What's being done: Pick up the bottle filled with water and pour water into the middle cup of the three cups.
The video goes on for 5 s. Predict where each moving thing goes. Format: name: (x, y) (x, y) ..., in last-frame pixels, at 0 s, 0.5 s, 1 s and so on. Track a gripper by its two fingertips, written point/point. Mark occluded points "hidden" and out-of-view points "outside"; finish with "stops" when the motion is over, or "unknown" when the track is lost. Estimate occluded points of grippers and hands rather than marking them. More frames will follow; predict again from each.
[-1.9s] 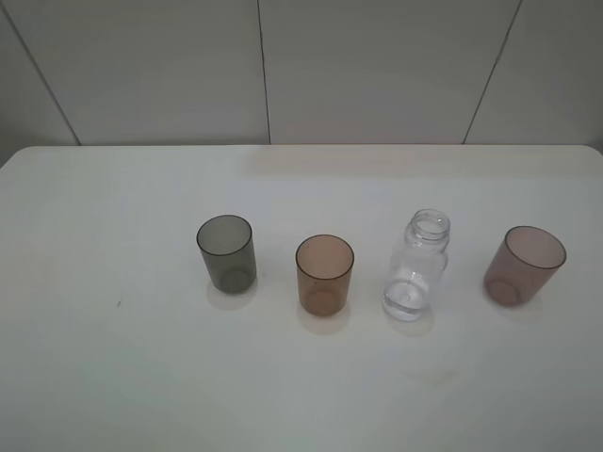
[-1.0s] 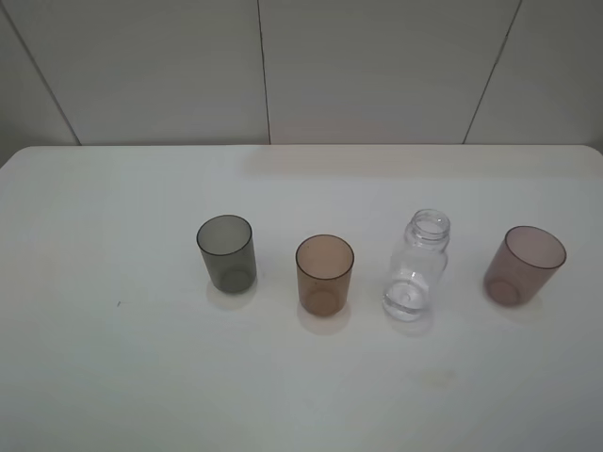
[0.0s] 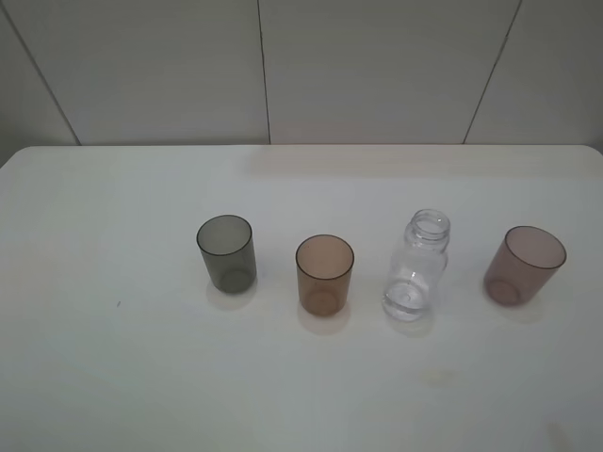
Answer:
black robot gripper: outside (531, 54)/(599, 42) (458, 169)/(528, 148) (398, 270)/(469, 243) (407, 304)/(474, 276) (414, 296)/(481, 271) (401, 307)/(470, 276) (388, 317)/(459, 281) (388, 310)/(462, 280) (389, 307)/(464, 285) (391, 305)/(467, 286)

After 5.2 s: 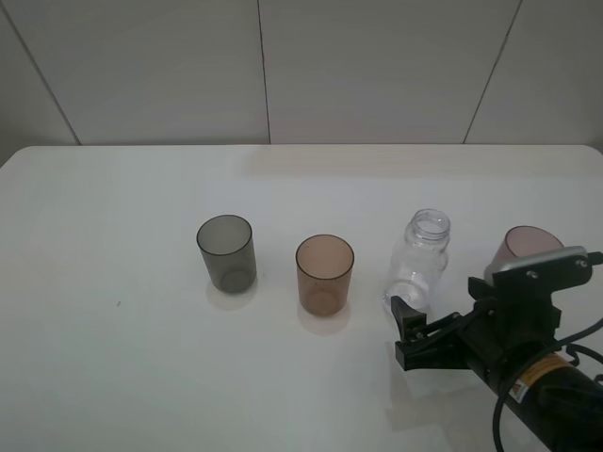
clear plastic bottle: (416, 266) (416, 266) (416, 266) (416, 266) (416, 266) (416, 266) (417, 266) (417, 266) (416, 260) (411, 259) (409, 249)
black robot gripper: (393, 302)/(470, 284) (392, 302)/(469, 284) (383, 301)/(459, 284) (388, 296)/(465, 282) (383, 290)/(460, 273) (380, 284)/(455, 265) (375, 278)/(450, 261) (369, 272)/(445, 256) (376, 268)/(433, 256) (378, 267)/(425, 256) (377, 259)/(423, 245)

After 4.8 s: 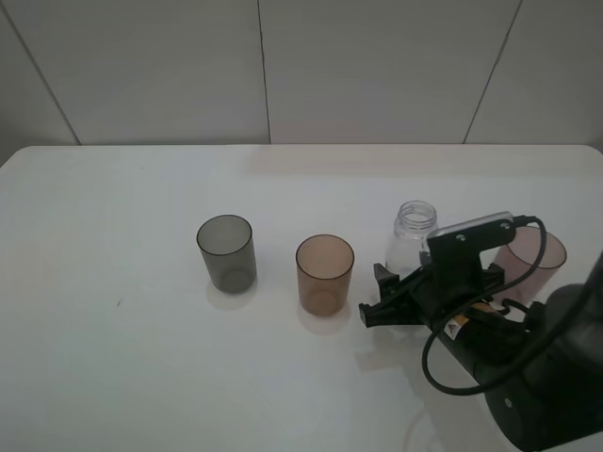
clear plastic bottle: (409, 260) (409, 233) (407, 219) (403, 215) (399, 211) (398, 208) (397, 205) (393, 200) (388, 195) (390, 190) (391, 187)
black robot gripper: (376, 268)/(423, 257) (379, 246)/(422, 226) (383, 236)/(417, 207) (387, 235)/(410, 197) (391, 234)/(403, 187) (393, 229)/(401, 181) (395, 224)/(398, 175) (394, 218)/(391, 169) (392, 212)/(383, 162) (395, 206)/(382, 158) (398, 203)/(381, 156)

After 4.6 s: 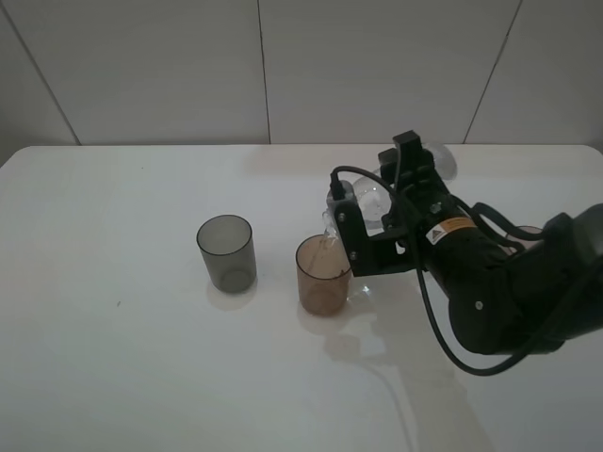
clear plastic bottle: (390, 189) (391, 186) (393, 183) (393, 180) (387, 176) (385, 175) (386, 173) (384, 189) (392, 175) (394, 167) (384, 191)
black robot gripper: (396, 205)/(382, 157) (399, 202)/(381, 156) (402, 199)/(381, 154) (404, 195)/(378, 152) (399, 191)/(371, 150) (399, 191)/(369, 151) (398, 189)/(370, 148) (384, 201)/(385, 151) (371, 201)/(407, 162) (360, 200)/(399, 171) (349, 218)/(387, 194)

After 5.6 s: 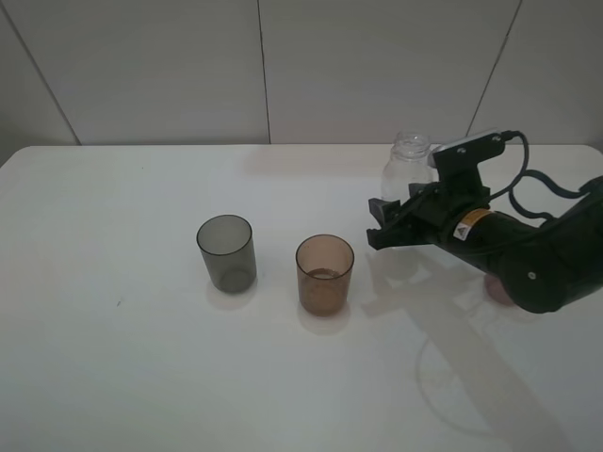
clear plastic bottle: (405, 186) (403, 200) (403, 201) (403, 201) (402, 212) (404, 213) (409, 219) stops
black robot gripper: (370, 204)/(412, 188) (371, 215)/(412, 201) (371, 216)/(412, 202) (371, 216)/(412, 202) (371, 225)/(411, 210) (371, 224)/(417, 209) (380, 228)/(437, 210) (380, 215)/(438, 196) (383, 183)/(445, 167) (399, 158)/(464, 143) (415, 133)/(483, 119)

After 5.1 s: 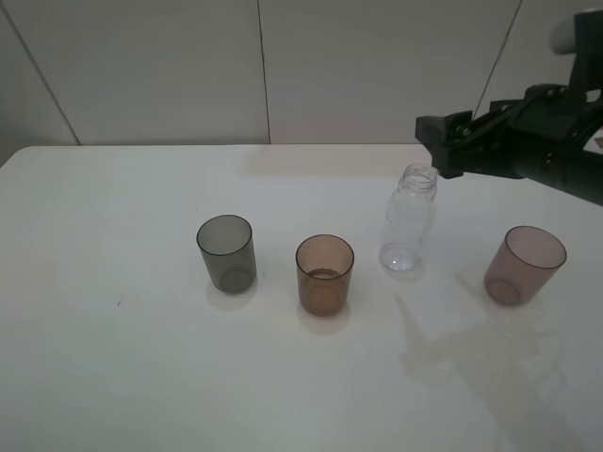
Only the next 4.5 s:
black robot gripper: (418, 127)/(488, 113) (485, 131)/(533, 117) (552, 134)/(578, 120) (590, 137)/(601, 122) outside outside outside outside outside outside

